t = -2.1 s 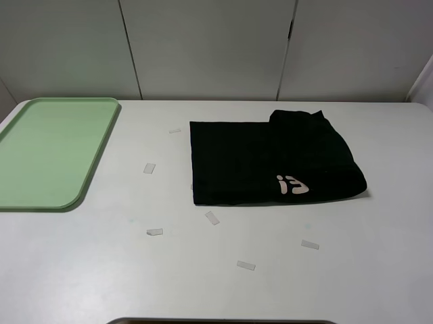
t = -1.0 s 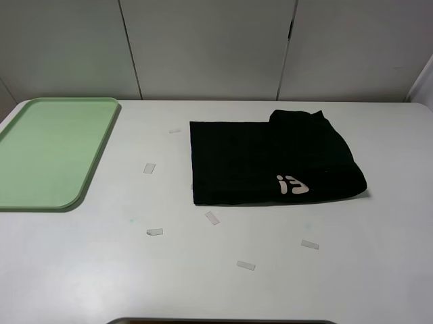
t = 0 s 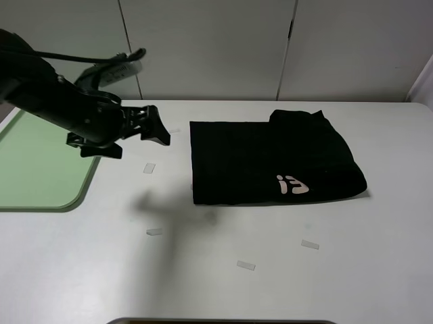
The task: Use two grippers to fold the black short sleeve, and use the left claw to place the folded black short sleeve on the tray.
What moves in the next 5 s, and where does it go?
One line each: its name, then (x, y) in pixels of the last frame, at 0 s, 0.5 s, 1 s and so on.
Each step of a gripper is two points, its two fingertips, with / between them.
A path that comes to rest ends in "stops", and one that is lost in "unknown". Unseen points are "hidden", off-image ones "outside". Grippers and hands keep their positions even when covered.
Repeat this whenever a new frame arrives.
black short-sleeve shirt: (274, 161) (274, 161) (274, 161) (274, 161) (275, 161) (277, 161) (276, 163) (255, 173) (216, 182) (196, 189) (198, 197)
left gripper: (121, 157)/(168, 144) (153, 167)/(201, 157) (170, 168)/(217, 159) (188, 172)/(229, 164) (209, 171)/(225, 168) (217, 169)/(221, 168) (214, 164)/(218, 163) (188, 169)/(192, 167) (149, 159)/(153, 157) (139, 149)/(143, 147) (174, 160)/(178, 159)

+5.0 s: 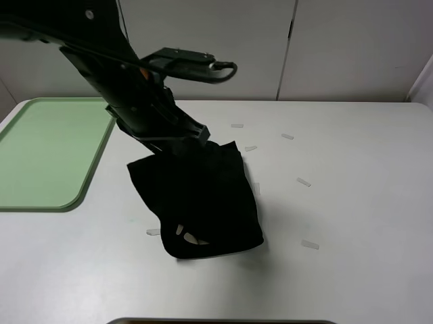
black short-sleeve shirt: (198, 197) (207, 197) (216, 196) (226, 196) (227, 195) (228, 195) stops
left gripper: (174, 160)/(178, 159) (197, 165)/(202, 163) (221, 169)/(226, 168) (245, 174)/(249, 173) (258, 181)/(263, 179) (272, 188)/(276, 186) (268, 196)/(309, 211) (271, 185)/(326, 203) (218, 177)/(285, 201) (187, 183)/(244, 206) (171, 187)/(224, 202)

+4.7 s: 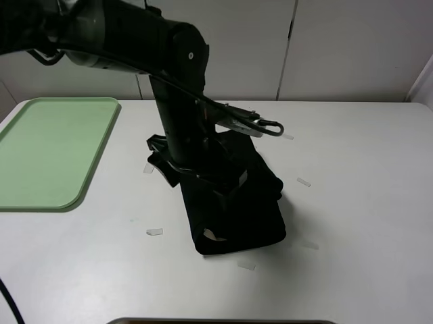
black short-sleeve shirt: (230, 193) (230, 193) (233, 193) (232, 193) (216, 194) (191, 187) (169, 182) (151, 174) (134, 165) (113, 156) (79, 151)
left gripper: (173, 186)/(226, 208) (172, 191)/(224, 201) (180, 209)/(229, 210) (198, 213)/(216, 214) (180, 209)/(189, 211) (157, 196)/(163, 197) (135, 183)/(140, 184) (117, 170)/(123, 171) (102, 157)/(107, 158) (81, 146)/(86, 147) (41, 143)/(46, 144)

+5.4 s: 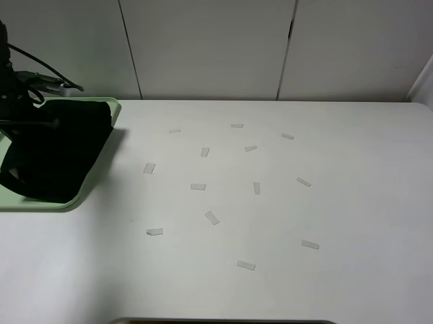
black short-sleeve shirt: (56, 150) (51, 151) (45, 152) stops
left gripper: (16, 142)/(22, 144) (10, 139)/(26, 142) (4, 136)/(30, 140) (0, 130)/(41, 132) (19, 138)/(71, 145) (49, 147)/(102, 156) (37, 137)/(91, 147) (18, 124)/(75, 136) (1, 112)/(60, 126) outside outside

